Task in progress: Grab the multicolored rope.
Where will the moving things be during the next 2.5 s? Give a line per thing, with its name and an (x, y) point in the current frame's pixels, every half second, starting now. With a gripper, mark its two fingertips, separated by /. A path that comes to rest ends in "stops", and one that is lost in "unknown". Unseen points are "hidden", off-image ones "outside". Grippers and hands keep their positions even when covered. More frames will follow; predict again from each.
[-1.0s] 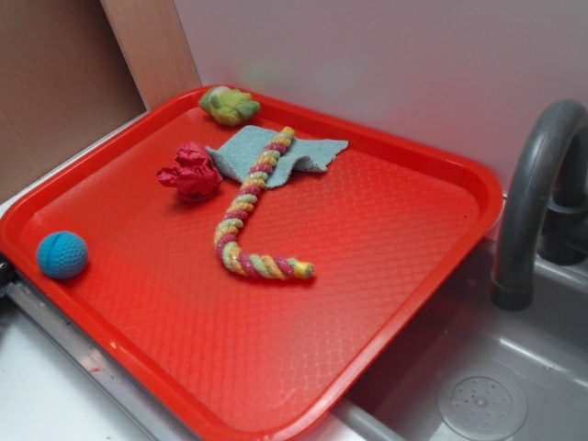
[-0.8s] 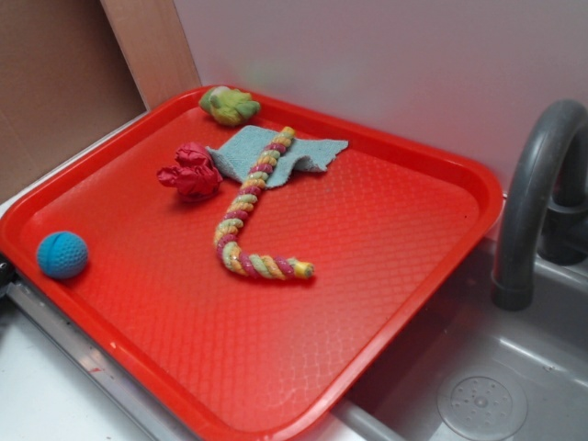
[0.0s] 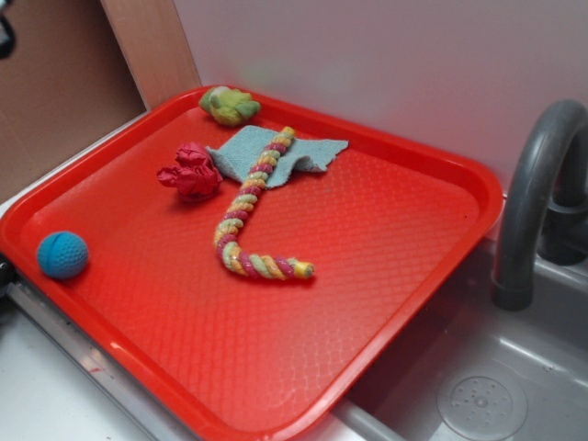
multicolored twisted rope: (254, 215) (254, 215) (254, 215) (254, 215) (249, 210) (234, 198)
robot's right gripper: outside (54, 89)/(118, 73) (172, 178)/(231, 163) (209, 203)/(266, 192) (222, 203)/(261, 202) (189, 189)/(215, 190)

